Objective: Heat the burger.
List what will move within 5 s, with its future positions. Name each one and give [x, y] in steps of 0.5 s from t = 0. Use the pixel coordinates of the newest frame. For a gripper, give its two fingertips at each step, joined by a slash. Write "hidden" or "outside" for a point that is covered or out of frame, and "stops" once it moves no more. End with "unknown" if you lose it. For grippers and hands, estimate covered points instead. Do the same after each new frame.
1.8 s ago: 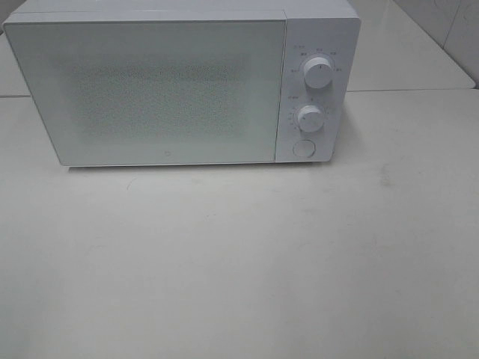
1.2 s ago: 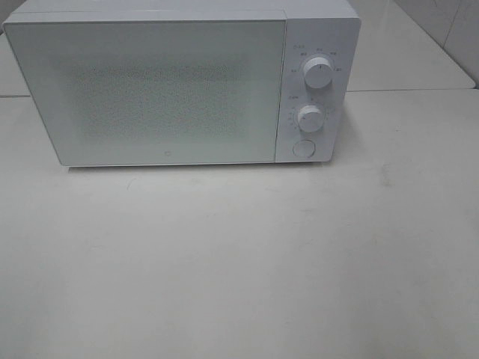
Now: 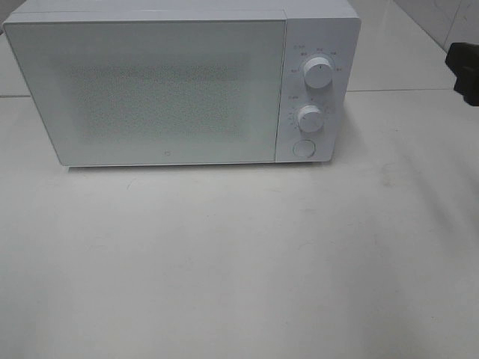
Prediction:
right gripper: outside [442, 108]/[445, 107] [373, 169]/[376, 167] [362, 172]/[365, 170] [356, 169]/[359, 166] [361, 175]/[362, 171] [351, 161]/[352, 156] [324, 158]/[325, 154] [308, 156]/[309, 152] [302, 154]/[303, 150] [301, 151]/[302, 148]

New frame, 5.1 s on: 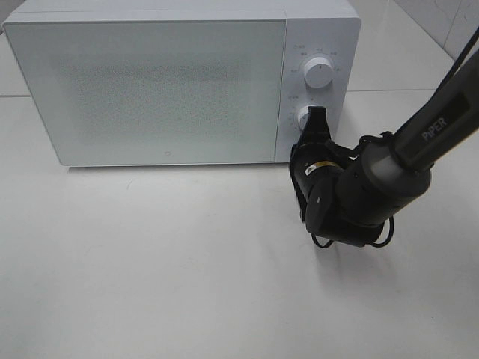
white microwave door: [152, 93] [151, 102] [135, 122] [105, 151] [91, 159] stops
right gripper: [300, 150]/[301, 147] [300, 149]/[300, 146] [299, 148]/[300, 145] [299, 149]/[300, 146] [300, 150]/[301, 147] [303, 163]/[304, 159] [306, 195]/[308, 191] [310, 226]/[313, 223] [331, 234]/[332, 229] [354, 207]/[341, 182] [353, 166]/[320, 109]

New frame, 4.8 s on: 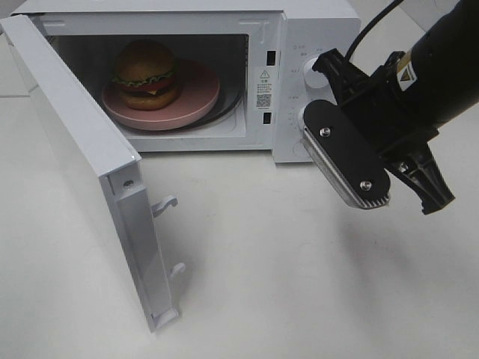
right gripper: [367, 166]/[333, 112] [331, 166]/[299, 105] [296, 166]/[266, 97] [257, 153]/[232, 86] [229, 145]/[212, 85] [206, 138]/[195, 85] [192, 133]/[185, 88] [181, 130]/[176, 96] [172, 127]/[170, 108] [171, 124]/[170, 117] [180, 122]/[179, 116]

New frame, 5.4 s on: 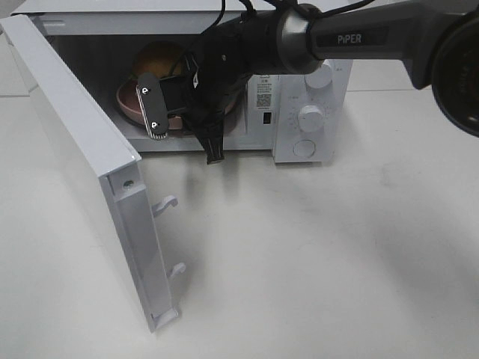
pink plate: [177, 94] [178, 98] [179, 102] [180, 107] [184, 114] [210, 127] [251, 146] [296, 165] [341, 183] [405, 197] [463, 173]
burger: [162, 76] [162, 79] [161, 82] [160, 86] [162, 94] [185, 106] [228, 121] [271, 136] [314, 150] [373, 159] [444, 136]
right gripper: [194, 121]/[192, 115] [202, 126]/[200, 120] [209, 131]/[207, 124] [215, 136]/[213, 130] [226, 146]/[224, 138] [256, 161]/[253, 153] [289, 193]/[284, 184] [331, 226]/[324, 213] [383, 253]/[373, 236] [440, 273]/[431, 253] [471, 266]/[465, 245]

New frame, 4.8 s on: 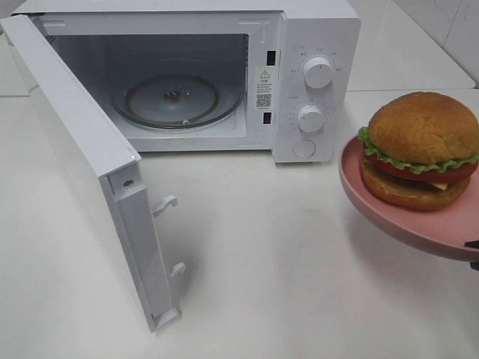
pink plate: [453, 189] [478, 148] hidden hidden hidden hidden hidden hidden [478, 258] stops
burger: [420, 151] [478, 114] hidden hidden hidden hidden hidden hidden hidden hidden hidden
right gripper: [471, 266]/[465, 245] outside outside outside outside [478, 263]/[477, 253] [475, 266]/[474, 257] [463, 278]/[476, 258] [452, 284]/[478, 248] [457, 271]/[478, 232] outside

